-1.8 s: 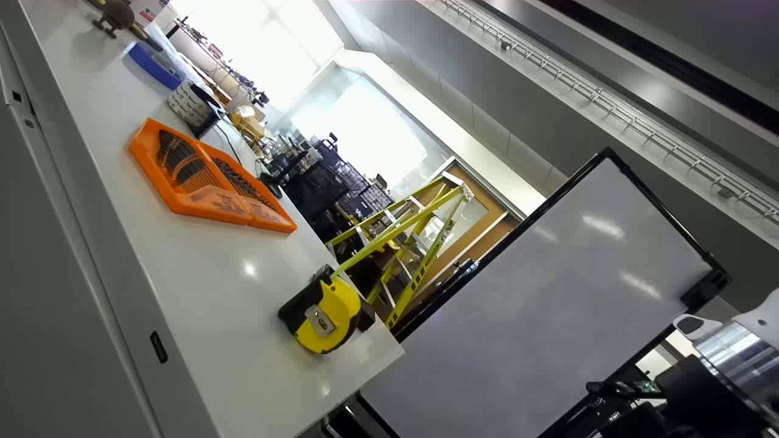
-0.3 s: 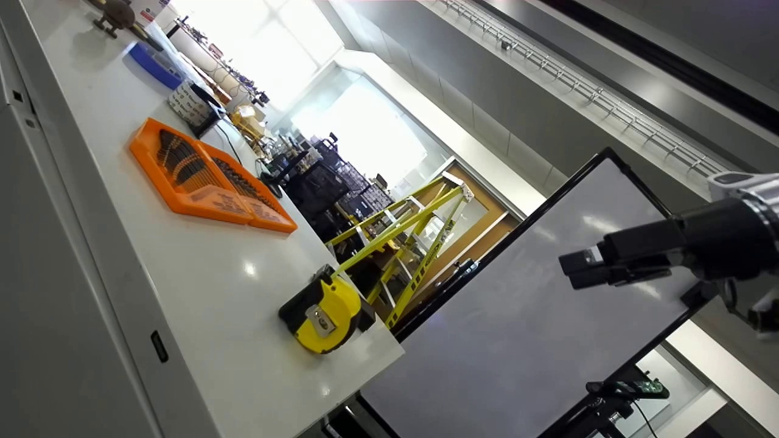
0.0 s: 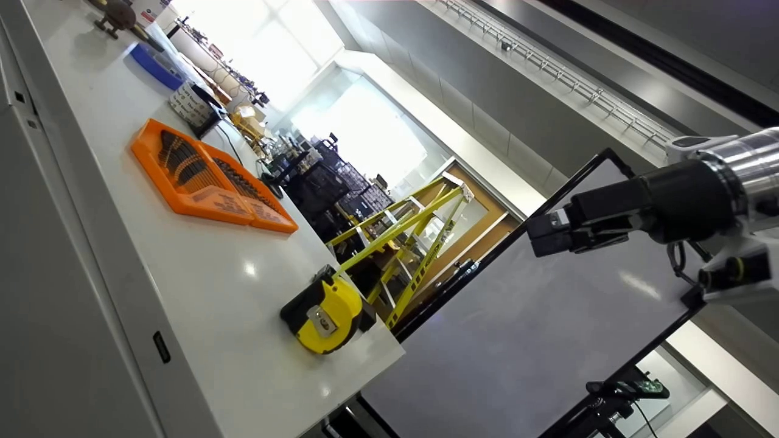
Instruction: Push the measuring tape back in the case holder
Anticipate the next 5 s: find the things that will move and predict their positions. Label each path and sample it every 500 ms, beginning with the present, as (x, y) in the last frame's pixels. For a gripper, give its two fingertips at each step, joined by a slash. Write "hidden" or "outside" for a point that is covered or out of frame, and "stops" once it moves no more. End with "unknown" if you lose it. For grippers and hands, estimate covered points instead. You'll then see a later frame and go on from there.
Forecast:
gripper: (534, 250)/(529, 233) (540, 248)/(536, 230) (550, 216)/(553, 192) (534, 196)/(538, 170) (494, 181)/(492, 154) (464, 183)/(459, 171) (459, 173)/(459, 173) (457, 175)/(457, 174) (444, 181)/(444, 181) (434, 193)/(434, 193) (426, 205)/(426, 205)

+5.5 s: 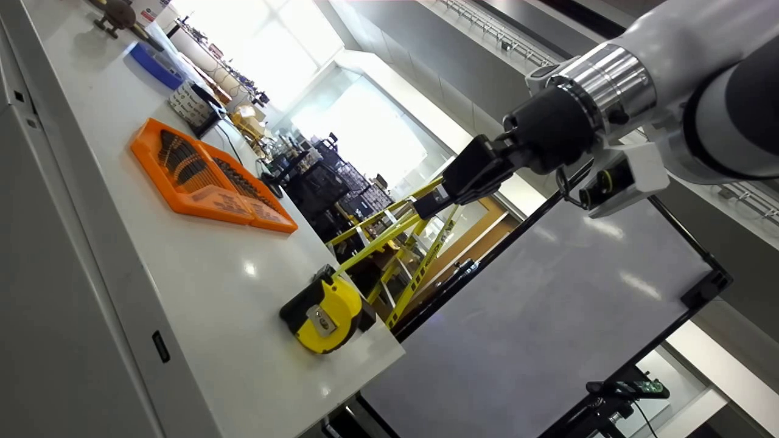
yellow measuring tape blade: (385, 240) (384, 240) (382, 241) (380, 243) (376, 245) (372, 248) (367, 251) (364, 253) (360, 256) stops
gripper: (416, 213)/(415, 213) (413, 214)/(413, 214) (413, 216)/(413, 216) (409, 220)/(409, 220) (402, 227)/(402, 227) (393, 235)/(393, 235) (384, 240)/(384, 240) (379, 254)/(379, 254) (372, 255)/(372, 255) (361, 268)/(360, 268) (354, 275)/(354, 275)

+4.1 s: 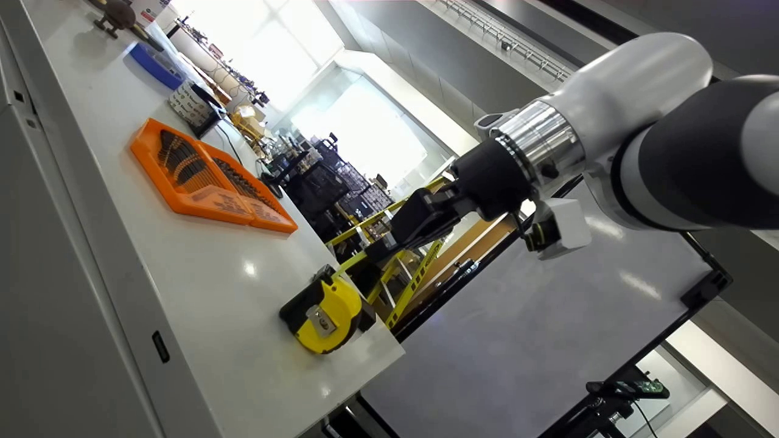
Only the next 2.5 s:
yellow measuring tape blade: (359, 257) (358, 258) (356, 259) (360, 256) (368, 251) (376, 246)
gripper: (367, 260)/(366, 260) (360, 269)/(360, 269) (349, 276)/(349, 276) (334, 285)/(334, 285) (335, 280)/(335, 280) (373, 256)/(372, 256)

